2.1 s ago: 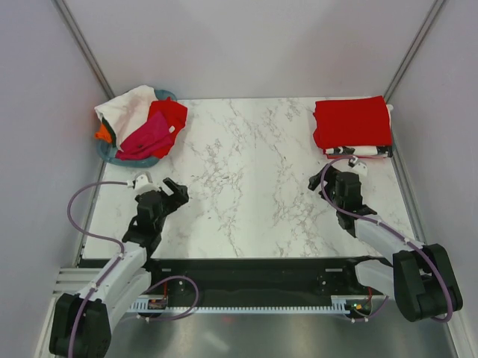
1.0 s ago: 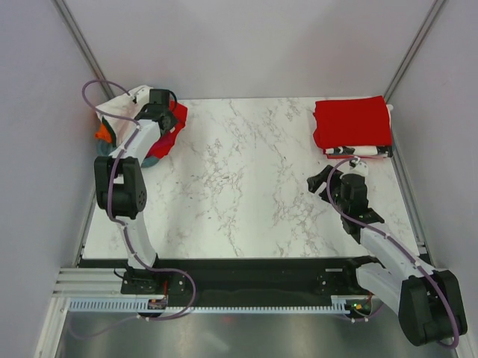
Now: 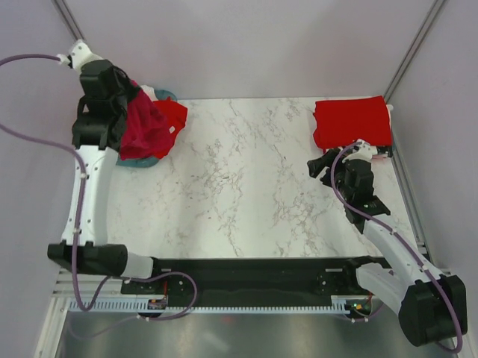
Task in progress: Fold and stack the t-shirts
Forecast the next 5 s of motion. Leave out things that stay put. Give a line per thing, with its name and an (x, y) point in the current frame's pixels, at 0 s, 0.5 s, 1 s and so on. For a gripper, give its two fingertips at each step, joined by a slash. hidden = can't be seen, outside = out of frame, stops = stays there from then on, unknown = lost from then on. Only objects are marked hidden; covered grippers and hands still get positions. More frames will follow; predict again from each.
magenta t-shirt: (140, 125) (227, 149) (264, 170) (238, 184) (238, 184) (238, 184) (239, 185) (242, 187) stops
robot's left gripper: (129, 79)/(129, 79) (230, 42)/(230, 42) (196, 127)/(196, 127) (177, 193)/(177, 193) (171, 195)/(171, 195) (171, 194)/(171, 194) (165, 195)/(185, 185) (207, 165)/(231, 164) (237, 171)/(257, 178) (247, 176)/(255, 179) (242, 162)/(242, 162)
robot's right gripper: (309, 162)/(326, 169) (310, 157)/(328, 164) (310, 159)/(327, 166) (295, 178)/(305, 181) (269, 161)/(281, 163) (268, 156)/(274, 157) (275, 154)/(275, 154) (288, 169)/(288, 169) (293, 172)/(293, 172) (292, 173)/(292, 173) (296, 168)/(296, 168)

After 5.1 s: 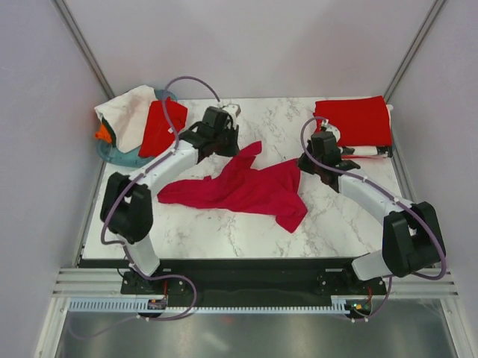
magenta t-shirt: (245, 188) (249, 136) (243, 149) (236, 186) (235, 186) (235, 186) (237, 187) (262, 190) (267, 191) stops
robot's left gripper: (238, 151)/(238, 151) (174, 70)/(174, 70) (155, 99)/(155, 99) (178, 145)/(178, 145) (177, 143)/(177, 143) (177, 145)/(177, 145) (180, 152)/(180, 152) (204, 184)/(204, 184) (204, 173)/(204, 173) (217, 175)/(224, 172) (197, 175)/(216, 169)
robot's right gripper: (298, 161)/(298, 161) (320, 98)/(320, 98) (324, 122)/(324, 122) (293, 134)/(306, 143) (304, 184)/(315, 189) (306, 201)/(315, 204) (311, 201)/(311, 201) (348, 193)/(348, 193) (352, 196)/(352, 196) (349, 195)/(349, 195) (347, 197)/(347, 197)

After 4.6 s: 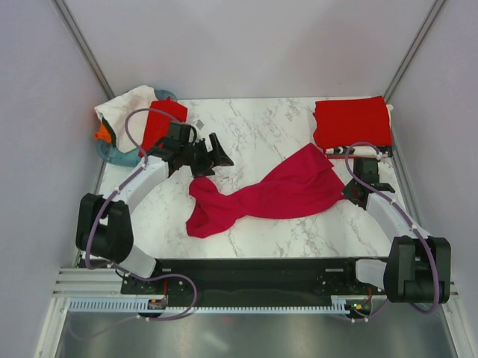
magenta t-shirt: (267, 194) (267, 194) (267, 194) (267, 194) (245, 187) (242, 152) (246, 145) (247, 158) (246, 153) (239, 161) (239, 192)
robot's left gripper: (215, 172)/(232, 164) (191, 185)/(209, 179) (185, 207)/(202, 197) (201, 194)/(201, 194) (194, 169)/(194, 169) (149, 83)/(149, 83) (125, 76)/(125, 76) (173, 87)/(173, 87) (171, 108)/(171, 108) (142, 113)/(142, 113) (133, 125)/(133, 125)
robot's right gripper: (349, 195)/(349, 195) (346, 197)/(346, 197) (343, 196)/(343, 196) (342, 197)/(342, 197) (333, 180)/(333, 180) (354, 98)/(354, 98) (382, 87)/(382, 87) (347, 98)/(347, 98) (342, 118)/(342, 118) (366, 116)/(366, 116) (379, 138)/(379, 138)

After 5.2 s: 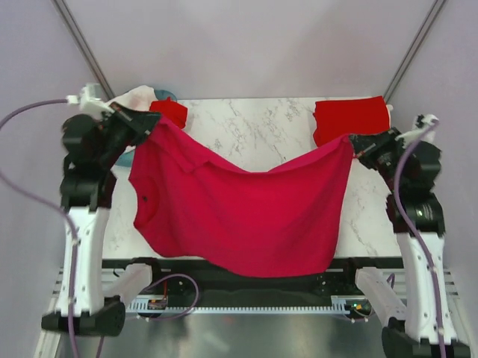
magenta t-shirt: (239, 206) (246, 204) (245, 166) (247, 165) stops
robot's left gripper: (159, 113)/(159, 113) (190, 139)/(190, 139) (195, 101)/(203, 90) (183, 118)/(198, 103) (171, 175)/(187, 161) (168, 200)/(181, 186) (169, 208)/(181, 194) (175, 214)/(184, 202) (183, 212)/(183, 212) stops
robot's right gripper: (351, 135)/(351, 135) (313, 150)/(313, 150) (299, 91)/(309, 100) (306, 125)/(316, 133) (313, 167)/(319, 171) (327, 192)/(330, 194) (338, 197)/(339, 199) (336, 198)/(338, 200) (333, 196)/(341, 202) (336, 195)/(346, 203) (341, 200)/(341, 200)

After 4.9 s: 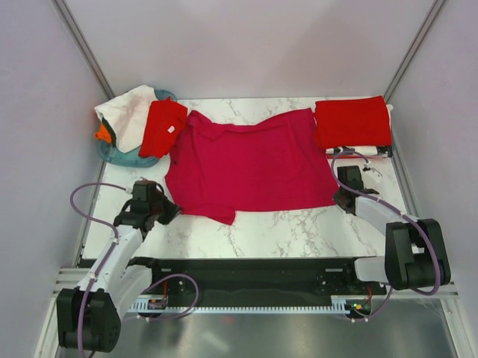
magenta t-shirt: (250, 166) (249, 167) (247, 165) (245, 161) (244, 156) (244, 162) (243, 167) stops
robot's left gripper: (181, 209)/(181, 209) (175, 205)/(175, 205) (173, 197)/(173, 197) (174, 181)/(174, 181) (175, 173)/(175, 173) (175, 200)/(175, 200) (176, 219)/(176, 219) (175, 200)/(175, 200) (170, 191)/(182, 174) (175, 213)/(182, 205) (195, 217)/(203, 212)
robot's right gripper: (341, 200)/(342, 201) (342, 199)/(342, 199) (337, 184)/(337, 184) (333, 166)/(333, 166) (331, 156)/(331, 156) (333, 168)/(333, 168) (333, 183)/(333, 183) (331, 178)/(331, 178) (329, 174)/(329, 174) stops

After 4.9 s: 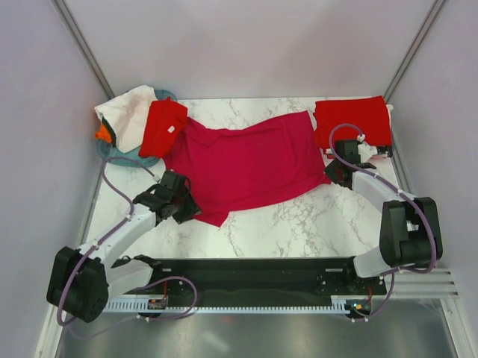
magenta t-shirt: (242, 166) (242, 166) (242, 166) (238, 171) (238, 172) stops
robot's left gripper: (193, 216)/(201, 211) (197, 220)/(205, 215) (202, 214)/(202, 214) (197, 229)/(197, 229) (197, 227)/(197, 227) (198, 233)/(205, 229) (179, 236)/(186, 231) (180, 245)/(186, 240) (182, 247)/(186, 242) (183, 238)/(183, 238) (190, 223)/(190, 223)
robot's right gripper: (329, 174)/(329, 174) (329, 174)/(329, 174) (329, 176)/(329, 176) (328, 176)/(328, 176) (327, 181)/(327, 181) (327, 185)/(327, 185) (326, 185)/(326, 185) (325, 185)/(325, 185) (322, 185)/(322, 185) stops

